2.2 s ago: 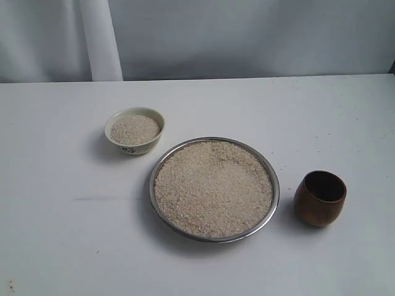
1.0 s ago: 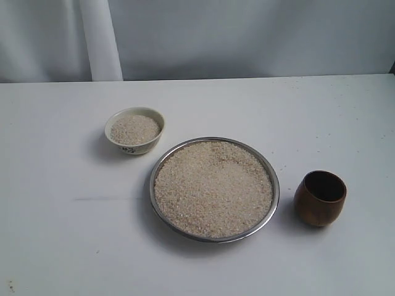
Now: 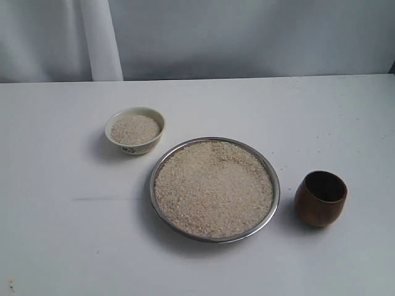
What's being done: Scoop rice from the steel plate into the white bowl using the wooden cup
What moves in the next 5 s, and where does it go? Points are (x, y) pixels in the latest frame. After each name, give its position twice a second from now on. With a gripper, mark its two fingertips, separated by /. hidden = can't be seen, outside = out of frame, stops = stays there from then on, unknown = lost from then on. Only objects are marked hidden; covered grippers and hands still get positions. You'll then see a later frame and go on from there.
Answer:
robot's right gripper: outside outside (391, 98)/outside (354, 116)/outside (317, 187)/(380, 163) (300, 203)/(357, 176) (309, 206)/(368, 180) (304, 215)/(361, 192) (300, 220)/(355, 198) (300, 230)/(354, 209) (295, 213)/(349, 194)

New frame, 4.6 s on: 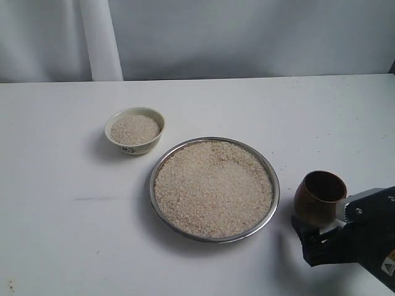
wooden cup: (320, 199) (320, 199) (320, 199) (320, 196) (319, 189) (319, 181) (320, 172) (300, 123) (275, 92) (256, 130) (249, 154)
robot's right gripper: (297, 223)/(351, 203) (292, 211)/(345, 193) (284, 203)/(335, 186) (292, 195)/(345, 183) (289, 188)/(341, 179) (293, 187)/(332, 181) (294, 184)/(333, 174) (271, 135)/(308, 114) (257, 118)/(285, 81) (254, 164)/(256, 119) (255, 181)/(252, 139)

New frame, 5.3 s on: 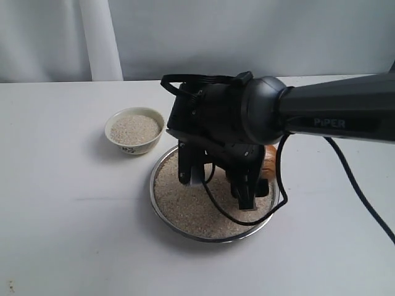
wooden cup: (251, 162) (258, 170) (256, 175) (252, 178) (241, 179) (231, 179) (227, 179) (222, 178) (216, 175) (211, 170) (204, 142)
robot's right gripper: (263, 188)/(258, 145) (269, 198)/(263, 155) (267, 205)/(261, 164) (258, 206)/(254, 165) (244, 210)/(243, 170) (228, 208)/(233, 169) (224, 208)/(232, 170) (211, 205)/(224, 169) (203, 204)/(219, 168) (202, 202)/(224, 170) (186, 170)/(212, 138)

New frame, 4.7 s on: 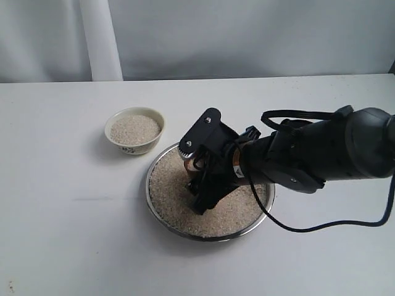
wooden cup: (209, 168) (201, 125) (188, 99) (166, 100) (144, 102) (151, 98) (149, 95) (148, 90) (148, 85) (148, 82) (148, 81)
robot's right gripper: (193, 189)/(217, 157) (183, 155)/(209, 124) (175, 107)/(201, 75) (146, 108)/(166, 75) (155, 116)/(161, 81) (156, 115)/(151, 79) (162, 108)/(148, 74) (163, 103)/(142, 72) (163, 95)/(140, 65) (164, 90)/(137, 62) (163, 86)/(136, 58)

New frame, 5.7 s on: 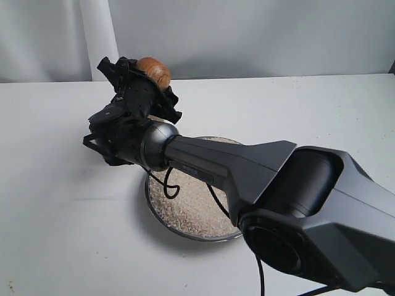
wooden cup: (149, 81) (136, 88) (93, 65) (125, 63) (233, 85) (243, 112) (254, 139) (245, 155) (237, 160) (229, 160) (223, 161)
robot's right gripper: (167, 86)/(136, 63) (140, 101)/(137, 63) (82, 86)/(104, 49) (113, 86)/(138, 47) (210, 111)/(231, 70) (255, 166)/(260, 125) (261, 161)/(254, 121) (254, 173)/(245, 136) (241, 179)/(233, 143) (231, 182)/(224, 146) (220, 185)/(216, 148)

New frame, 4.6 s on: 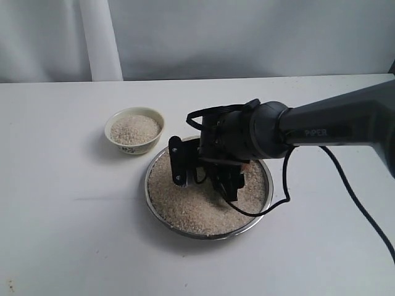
wooden cup: (228, 160) (222, 161) (217, 163) (213, 169) (213, 171) (213, 158) (212, 136) (184, 100) (148, 90) (134, 97) (135, 102)
robot's right gripper: (229, 182)/(222, 146) (222, 184)/(217, 147) (227, 187)/(211, 152) (219, 195)/(207, 158) (210, 199)/(205, 161) (199, 186)/(212, 149) (190, 153)/(209, 116) (169, 115)/(194, 79) (126, 113)/(147, 79) (132, 119)/(142, 83) (142, 120)/(135, 83)

